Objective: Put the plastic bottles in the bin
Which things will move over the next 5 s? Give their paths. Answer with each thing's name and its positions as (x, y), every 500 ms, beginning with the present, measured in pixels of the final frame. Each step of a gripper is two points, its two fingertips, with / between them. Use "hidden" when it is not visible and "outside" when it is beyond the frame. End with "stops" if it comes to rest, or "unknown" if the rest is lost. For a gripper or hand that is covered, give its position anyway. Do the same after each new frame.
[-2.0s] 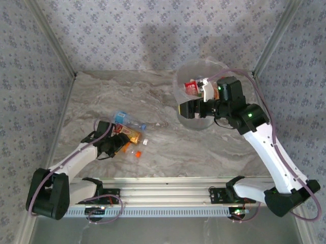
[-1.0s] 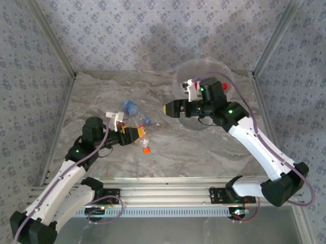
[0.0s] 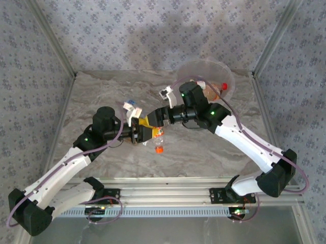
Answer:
small clear bottle with orange cap: (158, 134) (159, 132) (160, 130) (163, 123) (178, 102) (201, 73) (193, 71) (190, 76) (192, 71) (191, 73) (191, 76)
robot's left gripper: (153, 125)/(157, 130) (153, 125)/(158, 129) (154, 123)/(159, 128) (153, 122)/(161, 129) (148, 113)/(157, 126) stops
robot's right gripper: (146, 120)/(156, 116) (146, 121)/(154, 118) (147, 119)/(155, 116) (151, 115)/(159, 113) (169, 85)/(180, 83) (206, 51)/(218, 54) (191, 54)/(202, 57) (187, 61)/(197, 64) (193, 52)/(204, 55) (188, 60)/(199, 64) (198, 64)/(212, 68)

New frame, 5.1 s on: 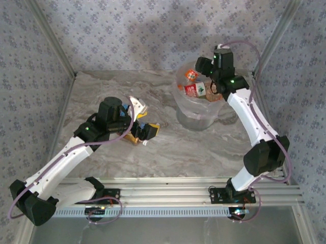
red and gold tea bottle with white cap: (129, 134) (129, 134) (129, 134) (129, 134) (129, 134) (129, 134) (129, 134) (128, 134) (131, 130) (139, 125) (147, 120)
robot's left gripper: (147, 114)/(159, 127) (147, 114)/(159, 127) (147, 114)/(159, 127) (139, 114)/(154, 124) (113, 124)/(131, 119) (113, 135)/(128, 125) (117, 135)/(131, 125) (119, 134)/(130, 127) (121, 124)/(129, 118) (136, 115)/(144, 110) (144, 113)/(152, 108)
robot's right gripper: (201, 62)/(214, 66) (192, 62)/(202, 65) (196, 69)/(206, 71) (196, 68)/(209, 69) (185, 103)/(197, 100) (178, 119)/(186, 114) (178, 121)/(187, 116) (177, 122)/(186, 117) (173, 123)/(183, 119) (158, 124)/(171, 122) (149, 124)/(161, 121)

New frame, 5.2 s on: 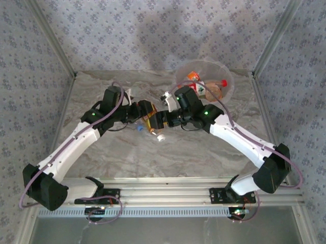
red and gold tea bottle with white cap: (151, 118) (158, 111) (171, 101) (203, 75) (204, 72) (194, 69) (193, 70) stops
robot's left gripper: (144, 114)/(153, 109) (143, 112)/(155, 103) (140, 95)/(150, 94) (143, 106)/(153, 116) (144, 110)/(154, 120) stops
robot's right gripper: (149, 124)/(159, 121) (151, 121)/(159, 120) (170, 107)/(177, 107) (198, 81)/(207, 83) (200, 74)/(208, 79) (189, 70)/(198, 76) (189, 69)/(203, 76) (186, 71)/(197, 75) (184, 71)/(194, 75) (185, 56)/(196, 60) (184, 60)/(197, 65)

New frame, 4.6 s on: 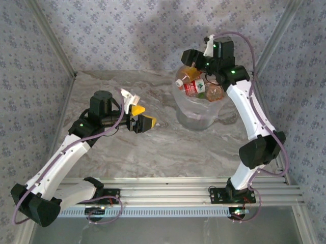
clear bottle with blue label and cap: hidden hidden hidden hidden (131, 116) (131, 116) (131, 116) (131, 115) (136, 116) (150, 117) (163, 119)
robot's left gripper: (145, 110)/(155, 119) (145, 110)/(155, 119) (143, 109)/(154, 118) (133, 110)/(148, 114) (121, 114)/(137, 109) (119, 122)/(133, 113) (120, 119)/(134, 110) (123, 117)/(133, 110) (130, 108)/(138, 104) (155, 106)/(162, 111) (164, 113)/(170, 120)
robot's right gripper: (183, 56)/(195, 61) (184, 61)/(197, 66) (197, 75)/(210, 80) (198, 82)/(210, 87) (198, 88)/(208, 88) (196, 106)/(205, 103) (196, 108)/(204, 104) (195, 109)/(203, 106) (190, 112)/(198, 109) (175, 103)/(187, 102) (163, 101)/(177, 99)

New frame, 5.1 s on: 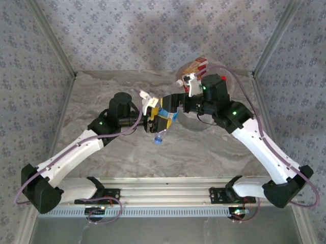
clear bottle with blue label and cap: (166, 119) (167, 118) (185, 101) (202, 84) (209, 75) (208, 78) (207, 80) (205, 82) stops
robot's left gripper: (165, 113)/(171, 121) (165, 112)/(172, 121) (162, 109)/(171, 122) (151, 112)/(161, 127) (148, 115)/(159, 130) (148, 116)/(159, 130) (149, 116)/(159, 130) (149, 116)/(160, 130) (149, 116)/(160, 130) (142, 111)/(156, 123) (134, 109)/(151, 120)
robot's right gripper: (162, 101)/(176, 99) (162, 101)/(172, 99) (171, 94)/(180, 94) (212, 64)/(220, 70) (221, 58)/(226, 66) (217, 60)/(221, 69) (219, 56)/(228, 68) (219, 63)/(230, 70) (214, 66)/(226, 72) (223, 69)/(244, 74) (231, 101)/(253, 105)

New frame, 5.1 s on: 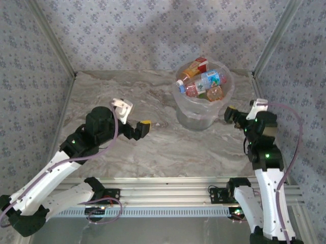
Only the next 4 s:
robot's left gripper: (133, 110)/(149, 121) (121, 118)/(140, 125) (110, 121)/(130, 125) (106, 121)/(126, 123) (99, 121)/(119, 120) (97, 121)/(116, 120) (92, 119)/(110, 117) (92, 119)/(110, 118) (93, 115)/(110, 113)
robot's right gripper: (231, 107)/(252, 111) (225, 119)/(244, 122) (219, 119)/(238, 120) (217, 116)/(235, 116) (217, 113)/(236, 113) (216, 121)/(234, 121) (217, 116)/(234, 117) stops

